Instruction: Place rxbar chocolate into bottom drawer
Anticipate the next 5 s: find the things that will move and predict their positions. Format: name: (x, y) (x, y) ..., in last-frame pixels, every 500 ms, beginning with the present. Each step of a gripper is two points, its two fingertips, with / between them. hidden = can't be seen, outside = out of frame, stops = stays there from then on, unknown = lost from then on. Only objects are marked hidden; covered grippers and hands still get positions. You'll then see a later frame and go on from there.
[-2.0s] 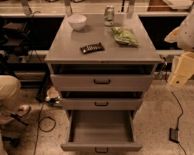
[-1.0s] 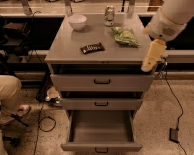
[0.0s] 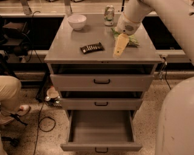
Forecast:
robot gripper with yellow fingers: (116, 57)/(115, 30) (112, 58)/(112, 32) (108, 56)/(106, 31) (104, 55)/(100, 29) (100, 55)/(96, 30) (96, 55)/(91, 31) (97, 57)/(93, 36) (97, 56)/(94, 41) (97, 54)/(95, 45) (96, 53)/(95, 45) (96, 53)/(95, 45)

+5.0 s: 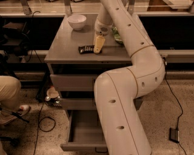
black rxbar chocolate bar: (90, 49) (104, 42) (119, 35) (120, 40) (121, 43) (129, 50) (137, 66) (135, 76) (134, 85) (132, 99) (127, 118)
robot gripper with yellow fingers: (96, 53)/(95, 45) (111, 48)/(110, 40) (125, 42)/(126, 35) (126, 46)/(126, 38) (126, 49)/(127, 41) (135, 56)/(135, 48) (141, 72)/(142, 64) (140, 82)/(140, 75) (138, 92)/(139, 85) (136, 105)/(136, 98) (131, 124)/(132, 118)

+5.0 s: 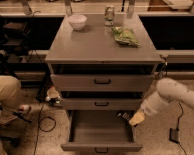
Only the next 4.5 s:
black rxbar chocolate bar: (127, 118) (123, 125) (120, 128) (117, 129) (112, 130) (109, 130) (105, 130) (103, 133) (101, 136) (101, 136)
robot gripper with yellow fingers: (131, 124)/(132, 118) (127, 131)/(127, 125) (123, 134)/(124, 128) (120, 134)/(120, 129) (114, 134)/(114, 130) (109, 134)/(110, 130) (105, 134)/(106, 130) (102, 134)/(104, 129) (99, 133)/(102, 127) (105, 132)/(106, 127)

